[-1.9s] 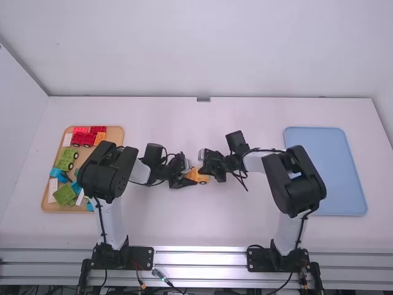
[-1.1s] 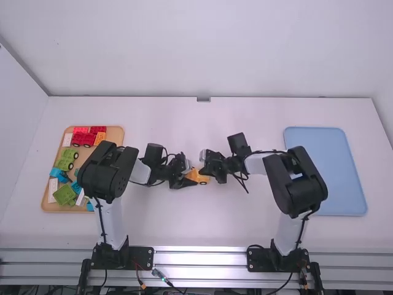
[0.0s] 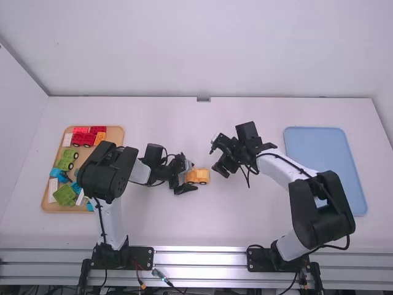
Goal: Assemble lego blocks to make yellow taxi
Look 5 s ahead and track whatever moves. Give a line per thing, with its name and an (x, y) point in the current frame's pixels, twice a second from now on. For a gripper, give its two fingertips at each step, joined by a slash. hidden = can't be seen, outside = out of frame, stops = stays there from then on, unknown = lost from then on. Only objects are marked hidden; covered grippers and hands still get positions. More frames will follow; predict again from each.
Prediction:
robot's left gripper: (194, 166)/(197, 187) (182, 163)/(188, 184) (149, 153)/(165, 170) (94, 155)/(118, 145) (89, 164)/(103, 151) (90, 173)/(103, 157) (91, 177)/(103, 161) (86, 174)/(99, 156) (91, 183)/(103, 165) (92, 182)/(103, 164) (91, 186)/(103, 165)
robot's right gripper: (213, 168)/(224, 149) (214, 168)/(226, 149) (213, 165)/(226, 146) (215, 162)/(228, 143) stops

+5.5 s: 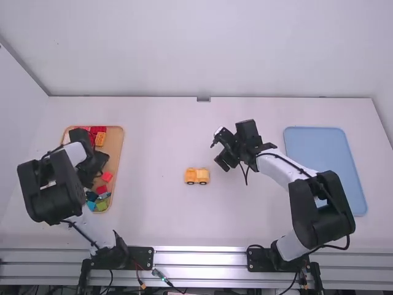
robot's left gripper: (90, 185)/(102, 164) (93, 182)/(101, 168) (96, 175)/(97, 173) (89, 167)/(91, 165) (117, 161)/(118, 158) (154, 165)/(155, 163) (159, 177)/(160, 174) (163, 177)/(163, 174) (165, 182)/(166, 171) (161, 189)/(166, 166) (152, 138)/(175, 139)
robot's right gripper: (215, 160)/(230, 141) (215, 160)/(230, 141) (215, 160)/(230, 142) (215, 160)/(230, 142) (216, 160)/(230, 142) (216, 161)/(230, 143) (213, 171)/(222, 151) (215, 178)/(217, 153) stops

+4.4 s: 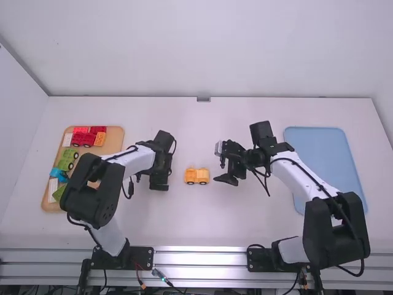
small yellow lego brick: hidden (164, 176) (164, 176) (164, 176) (164, 176) (164, 176) (164, 176) (164, 176) (164, 174) (166, 171) (168, 167)
robot's left gripper: (163, 188)/(167, 166) (150, 145)/(173, 139) (161, 134)/(170, 154) (164, 150)/(163, 175) (167, 154)/(166, 178) (166, 150)/(167, 174) (166, 161)/(165, 182) (167, 167)/(165, 180) (166, 169)/(165, 178) (166, 171)/(166, 176) (167, 163)/(167, 168)

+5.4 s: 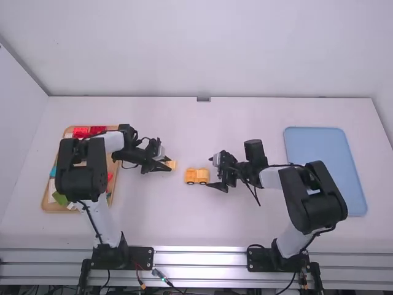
small yellow lego brick: (170, 165) (182, 168) (187, 172) (189, 171) (189, 171) (189, 171) (190, 172) stops
robot's left gripper: (172, 162)/(171, 167) (183, 164)/(183, 169) (188, 169)/(188, 174) (188, 167)/(188, 173) (188, 168)/(189, 173) (188, 168)/(188, 173) (189, 169)/(189, 174) (191, 171)/(191, 176) (191, 171)/(190, 176) (193, 171)/(193, 177) (193, 165)/(192, 188)
robot's right gripper: (207, 184)/(209, 160) (207, 185)/(209, 162) (204, 186)/(205, 164) (197, 187)/(197, 166) (196, 185)/(197, 165) (199, 189)/(202, 167) (197, 186)/(198, 168) stops

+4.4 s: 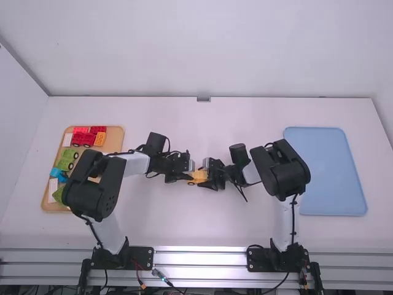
robot's left gripper: (193, 171)/(193, 177) (194, 164)/(192, 188) (191, 163)/(190, 177) (191, 168)/(191, 168) (194, 175)/(194, 175) (198, 175)/(198, 175) (197, 175)/(197, 175) (164, 131)/(169, 152) (153, 136)/(164, 152) (134, 133)/(154, 141) (92, 138)/(116, 139)
robot's right gripper: (198, 184)/(198, 171) (198, 184)/(198, 171) (198, 184)/(198, 171) (198, 184)/(198, 171) (198, 184)/(198, 171) (199, 183)/(199, 170) (199, 183)/(199, 170) (198, 184)/(199, 170) (204, 185)/(208, 165) (220, 180)/(229, 158) (222, 174)/(232, 152)

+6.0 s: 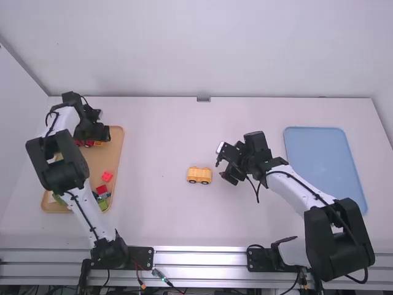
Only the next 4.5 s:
orange-yellow studded lego brick: (100, 139) hidden hidden hidden hidden hidden (111, 126) (163, 140) (185, 145) (193, 147)
robot's left gripper: (89, 138)/(109, 139) (92, 137)/(107, 138) (94, 139)/(107, 140) (96, 142)/(108, 143) (99, 142)/(108, 142) (101, 142)/(105, 142) (103, 136)/(107, 136) (167, 141)/(169, 144) (193, 146)/(194, 150) (195, 146)/(196, 151)
robot's right gripper: (220, 173)/(231, 151) (220, 173)/(231, 151) (220, 173)/(231, 151) (221, 173)/(231, 151) (221, 173)/(231, 151) (220, 171)/(230, 149) (212, 159)/(226, 138) (206, 149)/(215, 126) (204, 158)/(203, 134) (197, 157)/(196, 142)

